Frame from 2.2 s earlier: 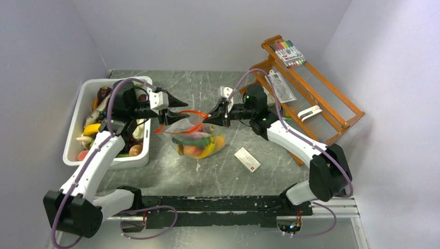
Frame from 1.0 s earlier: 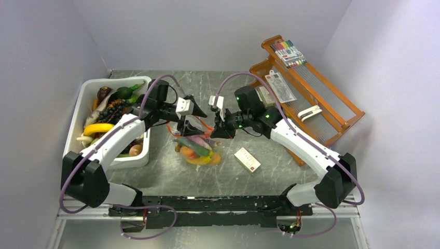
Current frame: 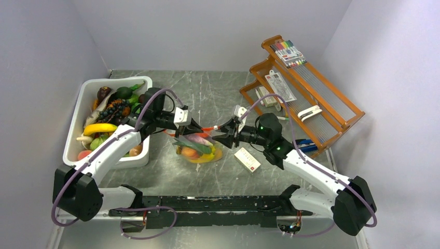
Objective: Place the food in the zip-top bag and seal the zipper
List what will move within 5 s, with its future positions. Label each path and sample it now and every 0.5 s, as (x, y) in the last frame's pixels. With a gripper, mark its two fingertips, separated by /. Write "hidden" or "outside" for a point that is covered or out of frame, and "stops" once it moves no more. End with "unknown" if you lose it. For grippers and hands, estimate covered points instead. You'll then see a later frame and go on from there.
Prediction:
robot's left gripper: (204, 130)/(204, 132) (203, 132)/(203, 133) (204, 126)/(203, 136) (213, 125)/(210, 139) (212, 132)/(210, 140) (212, 132)/(210, 138) (211, 132)/(211, 134) (211, 130)/(211, 132) (209, 130)/(209, 132) (203, 129)/(203, 131) (201, 130)/(200, 132)
robot's right gripper: (212, 137)/(215, 130) (211, 137)/(212, 133) (212, 137)/(212, 136) (208, 139)/(209, 139) (207, 138)/(207, 138) (206, 138)/(206, 137) (207, 137)/(207, 136) (209, 136)/(209, 135) (211, 135)/(211, 134) (212, 134)/(212, 133) (209, 137)/(210, 130)

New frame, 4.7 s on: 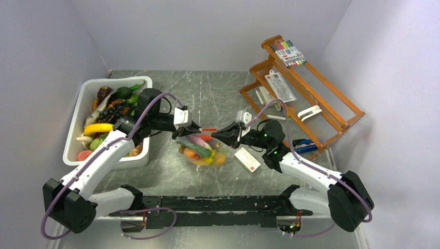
clear zip-top bag with red zipper: (201, 145) (201, 145) (201, 145) (202, 144) (203, 143) (204, 141) (207, 138) (213, 134) (210, 137) (208, 131) (209, 129)
yellow banana bunch: (204, 158) (204, 158) (204, 158) (206, 157) (210, 155) (213, 153) (217, 150) (223, 146) (219, 151) (217, 145) (217, 144)
peach: (192, 151) (192, 151) (192, 151) (193, 151) (196, 154) (197, 154) (202, 151) (210, 147) (208, 151) (204, 144) (203, 142)
small orange fruit: (219, 159) (219, 159) (219, 159) (221, 156) (224, 151) (225, 148) (227, 144) (234, 138) (229, 146) (226, 140) (227, 139)
green cucumber: (196, 148) (196, 148) (196, 148) (197, 148) (199, 150) (200, 149) (205, 146) (212, 142) (210, 144) (207, 138) (207, 136)
purple eggplant: (199, 142) (199, 142) (199, 142) (199, 141) (197, 142) (198, 143) (202, 140) (210, 135) (207, 138) (205, 131) (205, 129)
orange-red carrot: (205, 138) (205, 138) (205, 137) (204, 136) (203, 135) (202, 134) (206, 131) (213, 127) (211, 131) (208, 125) (210, 122)
robot's left gripper: (201, 129)/(201, 131) (201, 130)/(201, 132) (201, 130)/(201, 132) (201, 129)/(201, 131) (198, 128)/(198, 130) (194, 129)/(194, 131) (190, 131)/(190, 133) (186, 133)/(186, 135) (178, 134)/(178, 136) (175, 126)/(176, 128) (173, 118)/(175, 119)
robot's right gripper: (211, 134)/(211, 133) (207, 135)/(208, 129) (206, 130)/(207, 129) (209, 127)/(209, 127) (214, 123)/(214, 122) (220, 118)/(220, 118) (227, 113)/(227, 113) (233, 108)/(234, 108) (233, 111)/(233, 110) (230, 106)/(230, 105) (232, 105)/(232, 105)

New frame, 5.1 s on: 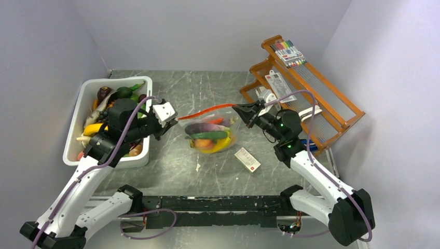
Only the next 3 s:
clear zip-top bag with red zipper: (209, 129) (208, 133) (203, 124) (201, 120) stops
yellow banana bunch: (217, 143) (212, 148) (207, 136) (203, 125) stops
peach: (203, 142) (203, 142) (199, 130) (195, 116) stops
small orange fruit: (228, 138) (229, 146) (225, 136) (221, 125) stops
green cucumber: (207, 136) (206, 132) (200, 121) (197, 113) stops
purple eggplant: (206, 129) (206, 127) (201, 118) (199, 114) stops
orange-red carrot: (211, 122) hidden hidden (204, 137) stops
robot's left gripper: (176, 119)/(177, 121) (176, 118)/(177, 119) (171, 105)/(173, 107) (157, 91)/(176, 100) (131, 83)/(157, 86) (123, 103)/(148, 101) (124, 106)/(148, 105)
robot's right gripper: (233, 105)/(234, 105) (224, 106)/(225, 106) (218, 94)/(226, 89) (220, 93)/(237, 85) (235, 83)/(253, 85) (237, 97)/(255, 100) (239, 96)/(257, 99)

